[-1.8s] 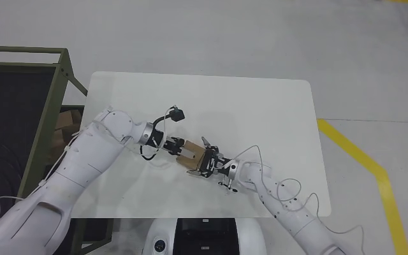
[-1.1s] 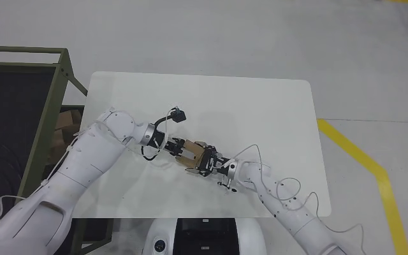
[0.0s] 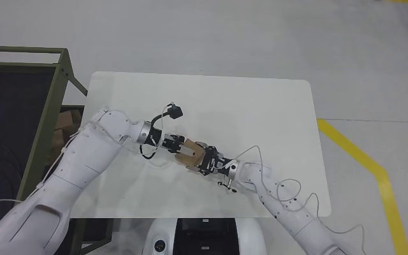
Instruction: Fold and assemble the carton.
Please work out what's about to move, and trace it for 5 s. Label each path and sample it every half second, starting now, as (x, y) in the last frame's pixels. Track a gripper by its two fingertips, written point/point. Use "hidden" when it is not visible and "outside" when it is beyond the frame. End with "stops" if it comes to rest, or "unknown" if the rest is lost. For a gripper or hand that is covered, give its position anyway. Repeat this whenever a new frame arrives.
brown cardboard carton: (190, 154) (192, 153) (195, 149) (198, 144) (205, 141) (216, 140) (236, 107) (255, 73) (271, 48) (272, 56) (277, 59)
robot's left gripper: (182, 144)/(193, 154) (181, 138)/(190, 148) (167, 127)/(170, 136) (164, 126)/(163, 136) (160, 124)/(159, 135) stops
robot's right gripper: (186, 168)/(196, 142) (188, 168)/(199, 141) (192, 163)/(205, 136) (193, 163)/(208, 135) (193, 164)/(215, 131) (203, 162)/(235, 123) (205, 156)/(247, 110) (214, 125)/(270, 85) (235, 71)/(320, 32) (239, 88)/(312, 33) (275, 114)/(303, 41)

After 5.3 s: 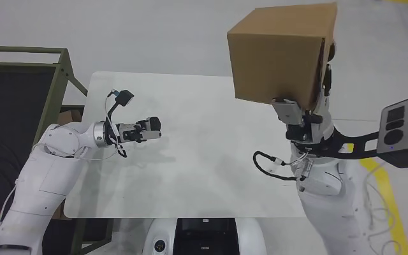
brown cardboard carton: (282, 55) (267, 64) (252, 74) (237, 84) (221, 100) (197, 136) (194, 148) stops
robot's right gripper: (279, 105)/(306, 34) (213, 118)/(290, 67) (203, 109)/(283, 82) (204, 112)/(275, 73) (206, 121)/(236, 90) (189, 150)/(207, 126) (188, 162)/(203, 138) (188, 169)/(207, 138) (196, 152)/(221, 124) (195, 154)/(219, 126) (221, 126)/(256, 110)

